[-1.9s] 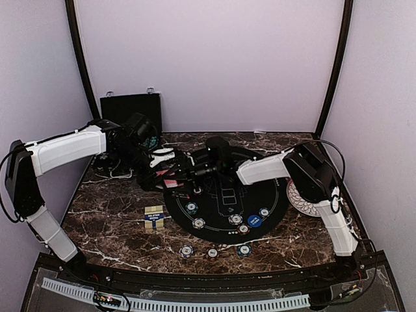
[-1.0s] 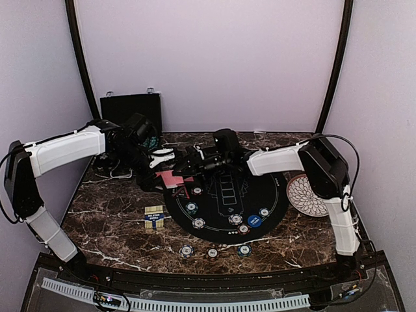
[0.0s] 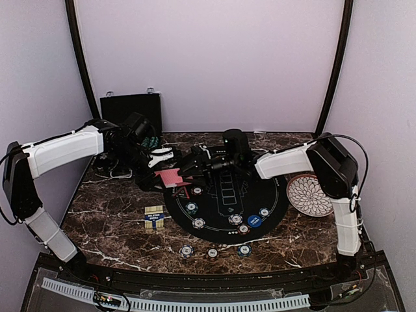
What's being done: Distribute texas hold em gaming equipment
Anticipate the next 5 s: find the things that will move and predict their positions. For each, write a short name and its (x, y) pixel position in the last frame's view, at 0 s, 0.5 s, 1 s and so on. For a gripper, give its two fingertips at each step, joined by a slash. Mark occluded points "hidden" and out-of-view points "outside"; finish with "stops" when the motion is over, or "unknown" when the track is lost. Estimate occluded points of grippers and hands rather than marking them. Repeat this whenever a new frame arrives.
red-backed playing card: (170, 176) (173, 173) (199, 159) (223, 146) (225, 146) (224, 149) (223, 151) (223, 153) (224, 154) (224, 154) hidden
robot's right gripper: (179, 175)/(181, 180) (178, 176)/(178, 176) (194, 165)/(194, 165) (232, 146)/(232, 146) (232, 149)/(232, 149) (229, 147)/(230, 149) (231, 147)/(239, 154) (223, 133)/(236, 143) (187, 166)/(197, 178) (172, 172)/(181, 184) (164, 173)/(173, 185)

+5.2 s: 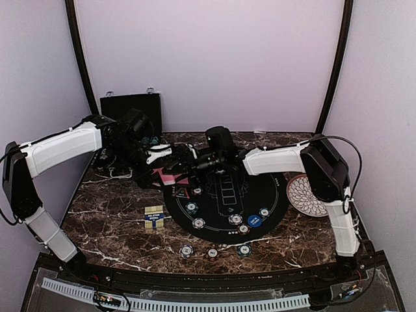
red-backed playing card: (163, 175) (163, 175) (166, 176) (166, 176) (167, 176) (171, 174) (203, 176) (229, 189) (239, 199) (239, 204) (239, 205)
robot's right gripper: (163, 173)/(172, 185) (162, 176)/(170, 187) (169, 176)/(174, 185) (171, 174)/(174, 180) (174, 177)/(175, 179) (177, 175)/(177, 175) (210, 174)/(210, 174) (238, 186)/(238, 186) (248, 198)/(248, 198) (248, 189)/(257, 193) (207, 172)/(219, 180)

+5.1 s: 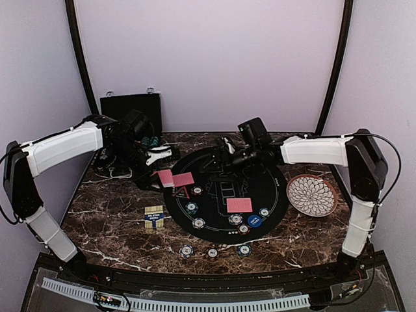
red-backed playing card: (163, 177) (163, 177) (163, 177) (163, 176) (164, 177) (166, 177) (167, 177) (167, 177) (167, 176) (168, 175) (171, 172)
robot's right gripper: (201, 170)/(211, 179) (177, 170)/(184, 181) (167, 176)/(174, 187) (162, 177)/(169, 188) (167, 177)/(172, 186) (173, 177)/(176, 183) (176, 177)/(178, 181) (176, 176)/(177, 178) (178, 174)/(180, 179) (175, 177)/(176, 180) (182, 178)/(182, 178)

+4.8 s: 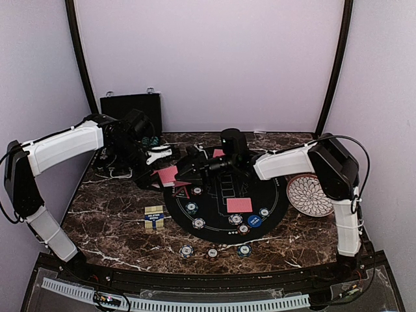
red-backed playing card: (168, 174) (175, 168) (190, 159) (185, 167) (183, 175) (185, 178) stops
robot's right gripper: (177, 178)/(177, 178) (189, 170)/(189, 170) (201, 161)/(201, 161) (194, 169)/(194, 169) (191, 177)/(191, 178) (196, 181)/(198, 182) (194, 168)/(205, 177) (188, 166)/(198, 178) (177, 171)/(185, 183) (170, 173)/(179, 186) (165, 174)/(173, 187)

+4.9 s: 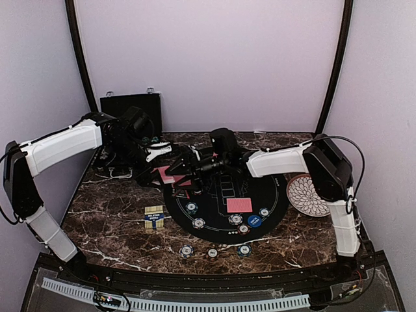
red-backed playing card: (163, 174) (163, 174) (164, 175) (165, 175) (165, 175) (165, 175) (168, 175) (168, 175) (168, 174) (169, 174) (172, 172)
robot's right gripper: (166, 174)/(174, 187) (160, 173)/(167, 186) (166, 177)/(173, 187) (173, 175)/(179, 183) (170, 173)/(177, 183) (163, 177)/(171, 187) (171, 175)/(178, 184) (173, 171)/(178, 179) (175, 174)/(177, 178) (177, 174)/(177, 175) (181, 172)/(181, 172)

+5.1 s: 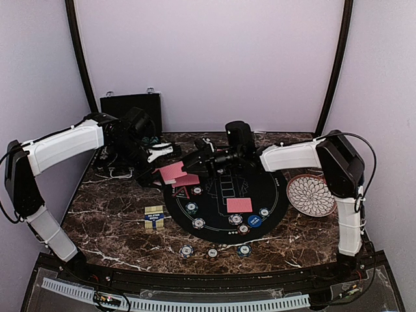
red-backed playing card: (173, 171) (187, 161) (204, 146) (217, 141) (226, 149) (230, 151) (232, 154) (232, 154) (232, 154) (232, 154) hidden
robot's right gripper: (184, 170)/(184, 170) (199, 160)/(199, 160) (209, 152)/(209, 152) (232, 137)/(232, 137) (235, 147)/(235, 147) (239, 148)/(240, 149) (240, 148)/(245, 153) (233, 140)/(249, 150) (205, 155)/(220, 165) (179, 171)/(190, 181) (169, 169)/(179, 181)

